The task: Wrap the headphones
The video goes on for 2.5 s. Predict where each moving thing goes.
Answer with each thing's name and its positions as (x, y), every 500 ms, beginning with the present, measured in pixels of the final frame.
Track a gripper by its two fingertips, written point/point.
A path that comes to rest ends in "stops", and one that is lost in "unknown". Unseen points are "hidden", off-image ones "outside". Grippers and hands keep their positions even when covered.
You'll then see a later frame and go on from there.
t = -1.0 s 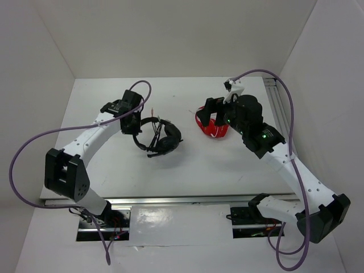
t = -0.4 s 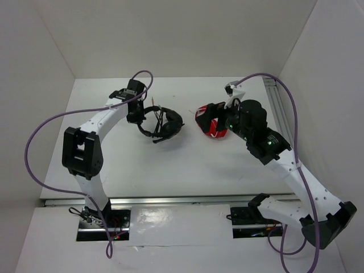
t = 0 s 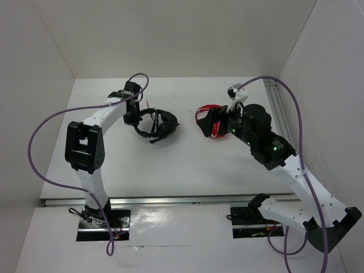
black headphones with cable: (156, 125) (179, 152) (204, 164) (212, 167) stops
robot's left gripper: (136, 125)/(136, 125) (155, 151)/(155, 151) (184, 164)/(184, 164) (189, 166)/(194, 165) (178, 162)/(196, 161) (126, 158)/(147, 153)
robot's right gripper: (197, 121)/(216, 114) (204, 119)/(223, 114) (217, 109)/(238, 106) (215, 112)/(236, 109) (213, 115)/(233, 111) (221, 140)/(241, 137)

